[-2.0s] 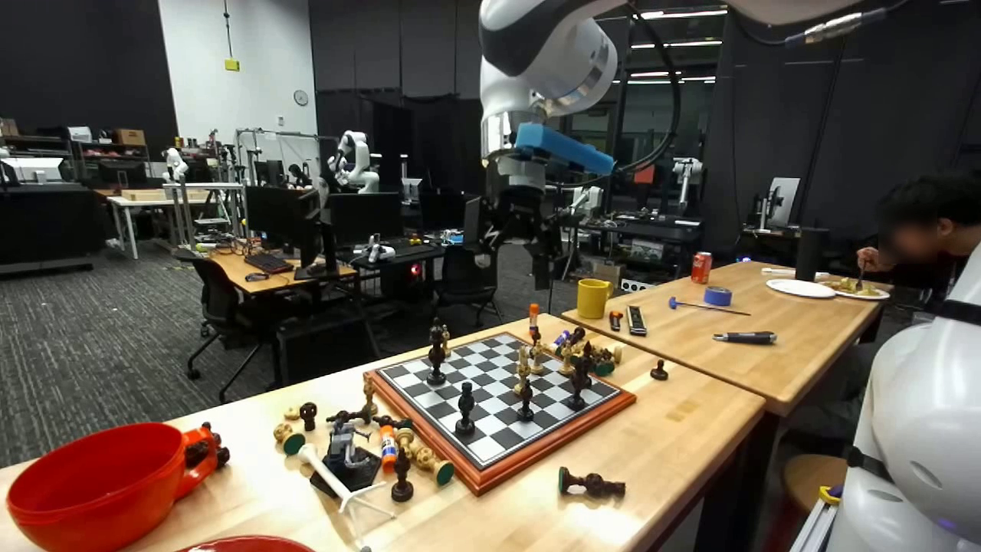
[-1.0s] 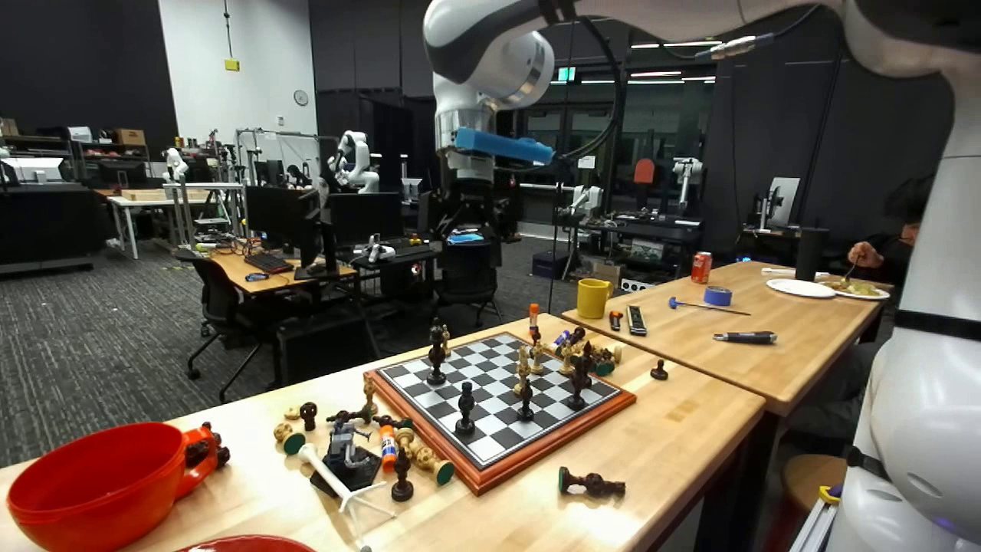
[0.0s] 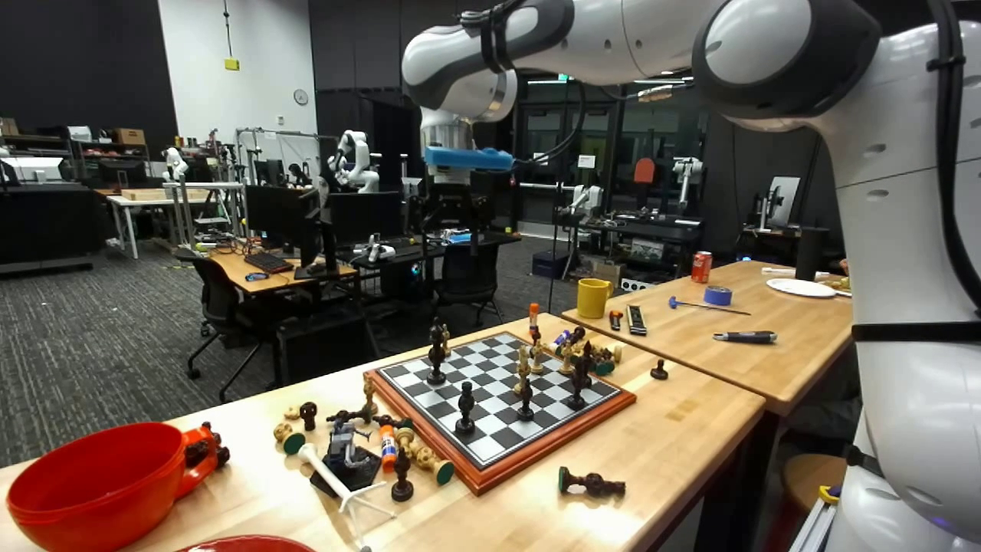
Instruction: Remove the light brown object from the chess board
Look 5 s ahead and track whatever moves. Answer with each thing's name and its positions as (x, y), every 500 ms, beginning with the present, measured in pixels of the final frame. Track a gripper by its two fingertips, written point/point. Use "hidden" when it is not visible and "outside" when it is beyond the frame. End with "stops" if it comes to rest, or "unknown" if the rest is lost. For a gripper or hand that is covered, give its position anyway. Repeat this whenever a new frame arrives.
light brown chess piece: (443, 340) (443, 340) (443, 340) (443, 340) (443, 340) (443, 340) (443, 340) (450, 324) (480, 304) (505, 307) (512, 315)
gripper: (473, 257)/(427, 259) (463, 264)/(419, 264) (467, 288)/(428, 290) (468, 308)/(428, 311) (466, 319)/(427, 323) (462, 329)/(430, 332) (448, 335)/(438, 336) (451, 322)/(441, 323) (485, 294)/(476, 295) (511, 299)/(502, 300) (517, 308)/(508, 310)

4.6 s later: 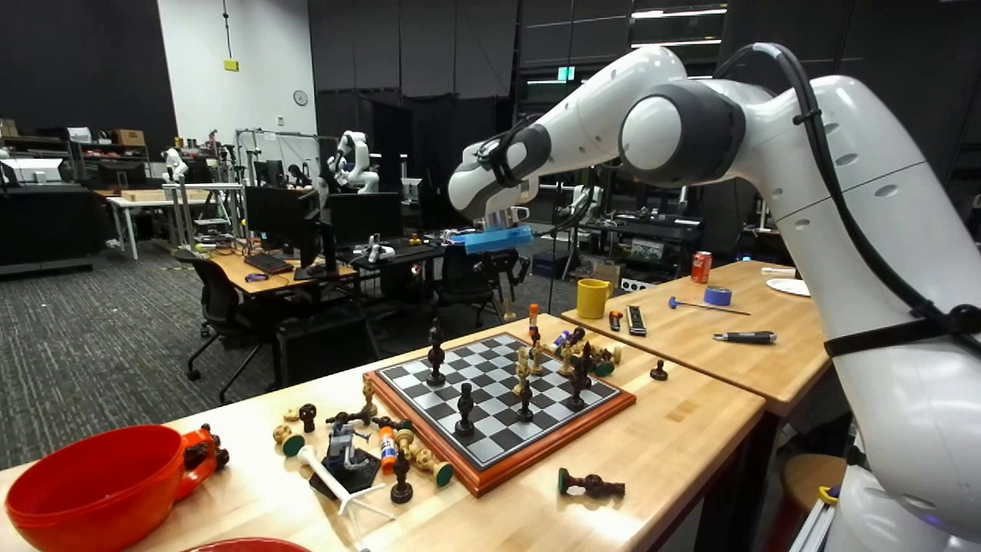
light brown chess piece: (509, 308) (513, 317) (516, 327) stops
gripper: (514, 300)/(504, 302) (518, 310)/(508, 312) (521, 319)/(512, 320) (520, 324)/(511, 325) (523, 326)/(513, 327) (520, 327)/(511, 328) (520, 327)/(510, 328) (519, 326)/(510, 327) (523, 325)/(508, 327) (527, 312)/(494, 316) (534, 287)/(496, 289)

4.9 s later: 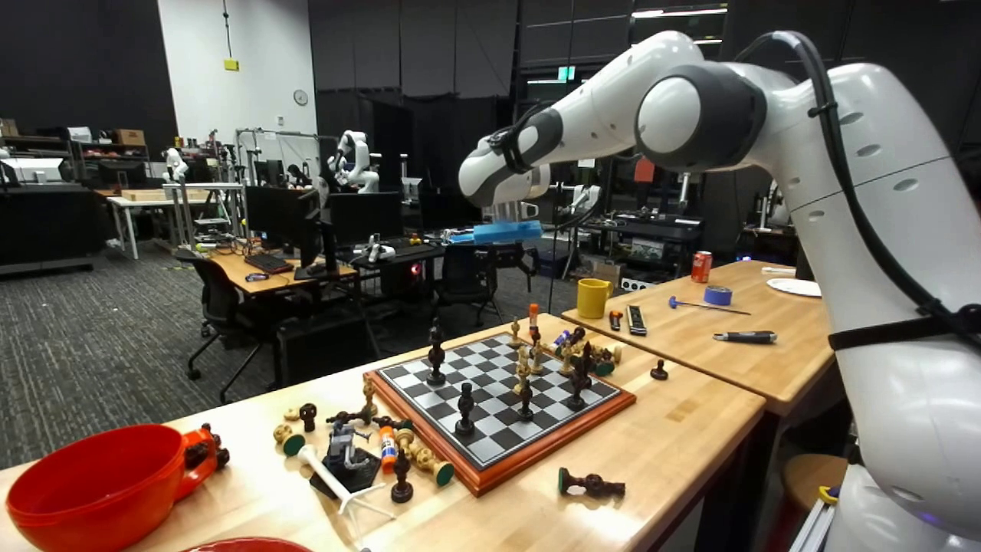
gripper: (529, 292)/(492, 295) (553, 290)/(512, 292) (554, 293)/(513, 296) (557, 299)/(515, 302) (556, 311)/(514, 313) (552, 327)/(510, 327) (554, 337)/(512, 338) (551, 342)/(509, 342) (540, 348)/(513, 347) (528, 347)/(522, 347) (523, 343)/(518, 343)

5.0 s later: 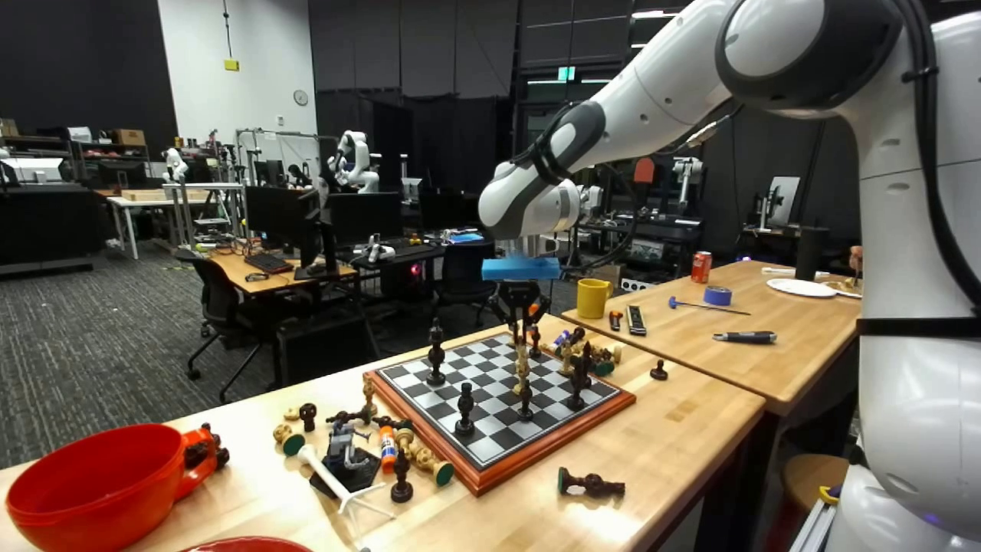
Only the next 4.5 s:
light brown chess piece: (521, 351) (511, 336) (502, 331) stops
gripper: (523, 343)/(518, 343) (513, 325)/(507, 326) (505, 323)/(500, 323) (504, 323)/(499, 323) (508, 329)/(503, 329) (505, 329)/(500, 329) (505, 328)/(500, 328) (515, 330)/(492, 329) (521, 313)/(483, 312) (528, 302)/(486, 303)

